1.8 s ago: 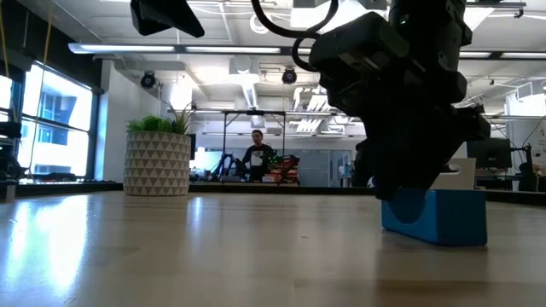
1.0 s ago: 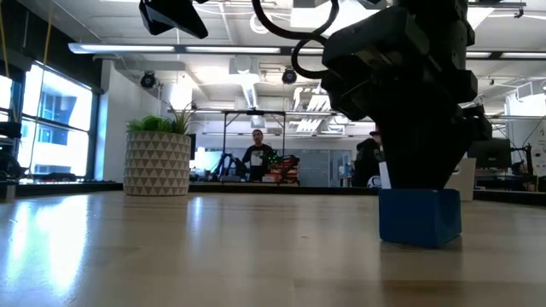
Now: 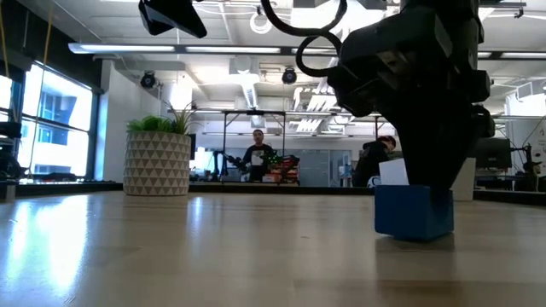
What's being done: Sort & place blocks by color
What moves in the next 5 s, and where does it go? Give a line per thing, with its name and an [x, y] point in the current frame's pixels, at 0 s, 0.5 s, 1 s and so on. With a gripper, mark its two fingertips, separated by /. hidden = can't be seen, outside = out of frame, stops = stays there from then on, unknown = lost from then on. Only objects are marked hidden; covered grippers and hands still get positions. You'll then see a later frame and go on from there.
blue arch block: [414, 212] [340, 127] [266, 43] [257, 6] hidden hidden hidden hidden hidden hidden hidden
robot's left gripper: [208, 29]/outside [211, 36]/[209, 2] [220, 36]/outside outside outside outside outside outside outside outside outside
robot's right gripper: [423, 205]/[424, 206] [343, 149]/[343, 149] [277, 67]/[277, 67] outside outside outside outside outside outside outside outside

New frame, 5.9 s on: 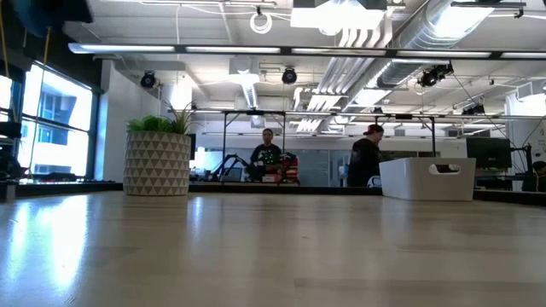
robot's left gripper: [85, 24]/[83, 12] outside outside outside outside outside outside [128, 17]/outside [133, 45]/[119, 24] [145, 73]/[137, 55] [148, 75]/[141, 61]
robot's right gripper: outside outside/[283, 1] [278, 0]/[282, 7] [278, 1]/[282, 7] [278, 7]/[283, 14] [275, 1]/[281, 11] outside outside outside outside outside/[357, 2]

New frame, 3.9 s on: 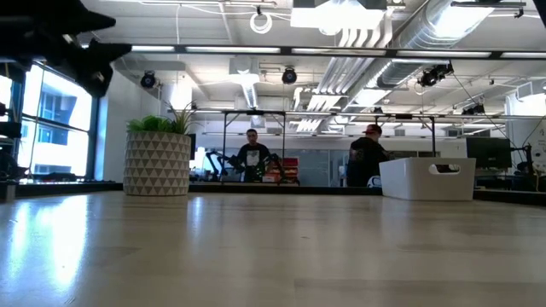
robot's left gripper: [130, 33]/[115, 10] [143, 70]/[133, 52] [148, 76]/[141, 60] stops
robot's right gripper: outside outside outside [386, 23]/[387, 35] [411, 50]/[406, 66] [429, 81]/[419, 99] [425, 67]/[415, 83] [431, 78]/[422, 92] [427, 82]/[419, 96] stops

